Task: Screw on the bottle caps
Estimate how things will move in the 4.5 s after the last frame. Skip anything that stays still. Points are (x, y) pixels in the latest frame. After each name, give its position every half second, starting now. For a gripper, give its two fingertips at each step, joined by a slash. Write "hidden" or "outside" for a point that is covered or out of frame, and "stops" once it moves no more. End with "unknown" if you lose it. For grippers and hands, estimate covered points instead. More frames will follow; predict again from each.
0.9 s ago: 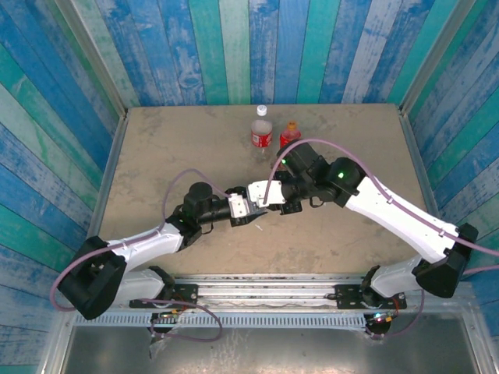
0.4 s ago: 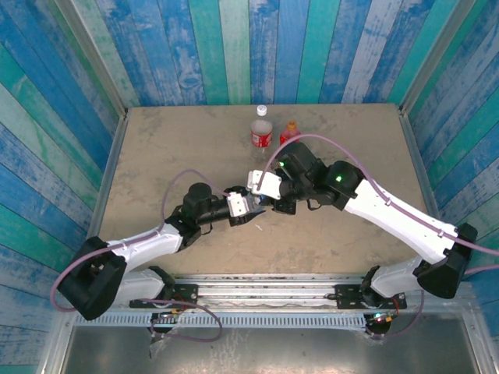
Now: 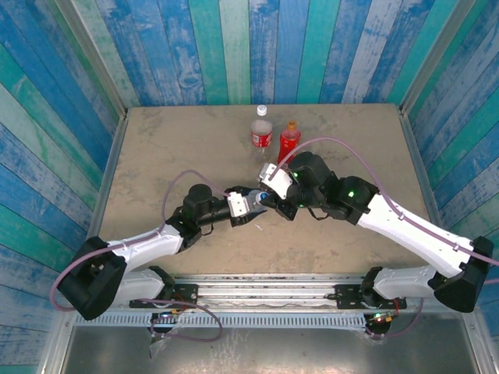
water bottle with blue label: (253, 203) (253, 202) (252, 199) (258, 190) (266, 180) stops
blue and white bottle cap: (262, 197) (258, 195) (255, 192) (261, 181) (268, 168) stops
robot's left gripper: (260, 191)/(265, 209) (261, 188)/(266, 207) (263, 190)/(267, 209) (249, 184)/(262, 210) (230, 186)/(249, 206) (229, 186)/(248, 205) (183, 161)/(210, 169) (154, 173)/(180, 171) (154, 167)/(180, 164) (156, 167)/(182, 165)
robot's right gripper: (262, 200)/(266, 193) (262, 207)/(269, 188) (251, 199)/(253, 189) (262, 180)/(267, 172) (264, 173)/(270, 168) (257, 172)/(273, 159) (303, 158)/(331, 145) (336, 169)/(365, 165) stops

